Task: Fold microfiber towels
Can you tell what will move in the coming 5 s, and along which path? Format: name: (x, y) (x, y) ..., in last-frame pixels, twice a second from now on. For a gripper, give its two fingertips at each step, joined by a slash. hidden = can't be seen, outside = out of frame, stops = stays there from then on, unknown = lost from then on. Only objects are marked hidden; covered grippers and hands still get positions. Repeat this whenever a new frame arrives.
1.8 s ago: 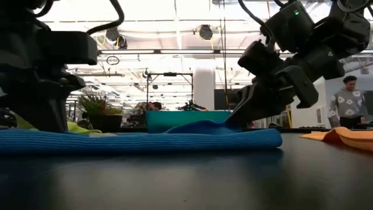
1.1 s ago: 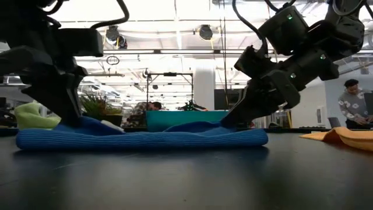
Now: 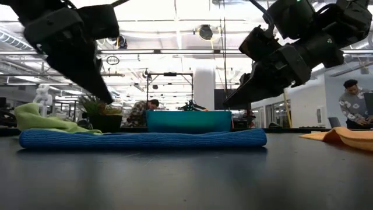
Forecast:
blue microfiber towel: (143, 140) (146, 141) (149, 145) (149, 145) (152, 144) (162, 142) stops
left gripper: (110, 103)/(113, 101) (89, 139)/(96, 138) (125, 100)/(131, 94) (117, 112)/(123, 108) (112, 119)/(117, 116) (110, 120)/(114, 117) (108, 120)/(112, 117) (116, 116)/(120, 112) (120, 114)/(125, 111) stops
right gripper: (226, 107)/(223, 104) (235, 104)/(231, 101) (243, 100)/(239, 97) (260, 121)/(251, 121) (258, 137)/(249, 137) (238, 140)/(234, 136) (234, 114)/(231, 110) (234, 91)/(230, 87) (232, 83)/(228, 79) (217, 94)/(205, 91) (207, 109)/(192, 104)

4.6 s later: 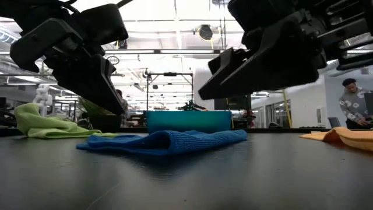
blue microfiber towel: (162, 142) (162, 142) (162, 142) (161, 143) (159, 145) (166, 139) (185, 123) (197, 114) (198, 115) (199, 115) (207, 112)
left gripper: (121, 115)/(125, 111) (121, 115)/(125, 111) (121, 115)/(125, 111) (121, 115)/(125, 111) (118, 115)/(122, 112) (119, 116)/(124, 112) (132, 118)/(141, 110) (140, 121)/(151, 111) (138, 127)/(150, 118) (148, 127)/(155, 121) (156, 111)/(161, 106)
right gripper: (213, 97)/(199, 94) (206, 112)/(191, 106) (199, 127)/(182, 118) (186, 140)/(171, 129) (167, 157)/(162, 140) (179, 141)/(179, 128) (203, 102)/(202, 94) (218, 80)/(216, 74) (219, 82)/(216, 76) (227, 84)/(225, 78) (251, 77)/(248, 70)

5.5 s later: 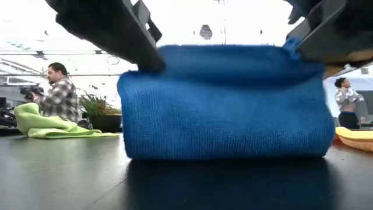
blue microfiber towel: (226, 104) (221, 127) (216, 130) (208, 134) (205, 137) (205, 137) (205, 137) (204, 137) (203, 138) (201, 138) (198, 116)
left gripper: (159, 72)/(166, 67) (173, 112)/(177, 109) (173, 121)/(177, 119) (169, 126)/(173, 124) (172, 123)/(176, 121) (177, 114)/(182, 112) (173, 122)/(180, 118) (168, 134)/(175, 128) (166, 141)/(173, 135) (164, 148)/(170, 141) (166, 113)/(171, 108)
right gripper: (299, 55)/(294, 47) (261, 103)/(258, 97) (244, 115)/(241, 111) (235, 120)/(232, 116) (238, 115)/(233, 112) (255, 102)/(243, 101) (273, 108)/(248, 107) (268, 124)/(246, 119) (258, 134)/(246, 125) (247, 145)/(245, 132) (235, 108)/(233, 99)

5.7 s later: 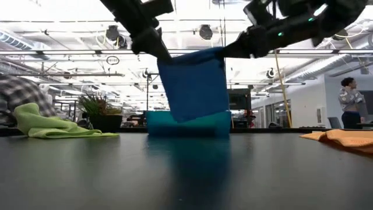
blue microfiber towel: (195, 85) (193, 82) (183, 95) (184, 105) (189, 114) (187, 118) stops
left gripper: (168, 63)/(172, 61) (171, 59)/(175, 58) (163, 71)/(167, 70) (165, 87)/(169, 85) (170, 103)/(174, 101) (162, 105)/(169, 105) (147, 99)/(163, 102) (154, 68)/(163, 68) (129, 82)/(134, 82) (103, 121)/(108, 119) (98, 130)/(107, 128)
right gripper: (219, 57)/(216, 54) (219, 61)/(217, 58) (208, 77)/(205, 74) (207, 90)/(205, 87) (211, 101)/(209, 98) (206, 108)/(205, 101) (207, 104)/(215, 84) (210, 74)/(213, 62) (216, 59)/(214, 55) (222, 57)/(220, 53) (222, 52)/(220, 48)

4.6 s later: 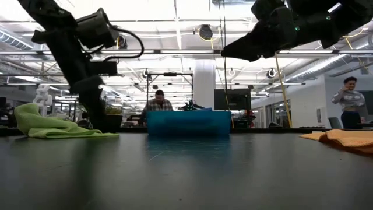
left gripper: (100, 127)/(106, 125) (98, 131)/(107, 129) (98, 131)/(107, 129) (97, 131)/(106, 130) (97, 133)/(103, 132) (97, 135)/(100, 134) (96, 135)/(100, 133) (97, 133)/(102, 132) (97, 131)/(104, 130) stops

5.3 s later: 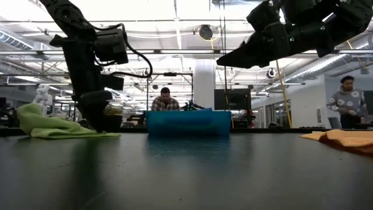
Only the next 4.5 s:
green microfiber towel: (55, 125) (56, 125) (72, 124) (109, 117) (143, 106) (176, 96) (174, 94) (184, 80) (194, 66) (185, 71)
left gripper: (98, 132)/(105, 130) (97, 131)/(102, 129) (110, 119)/(113, 118) (137, 85)/(140, 83) (155, 50)/(158, 48) (173, 16)/(177, 13) (166, 13)/(169, 10) (156, 11)/(159, 9) (144, 3)/(148, 2) (140, 7)/(144, 5)
right gripper: (219, 65)/(217, 61) (219, 65)/(217, 61) (219, 64)/(217, 61) (221, 74)/(221, 69) (225, 91)/(228, 85) (230, 108)/(234, 100) (232, 116)/(231, 112) (235, 69)/(233, 65) (240, 28)/(238, 24) (240, 30)/(238, 26)

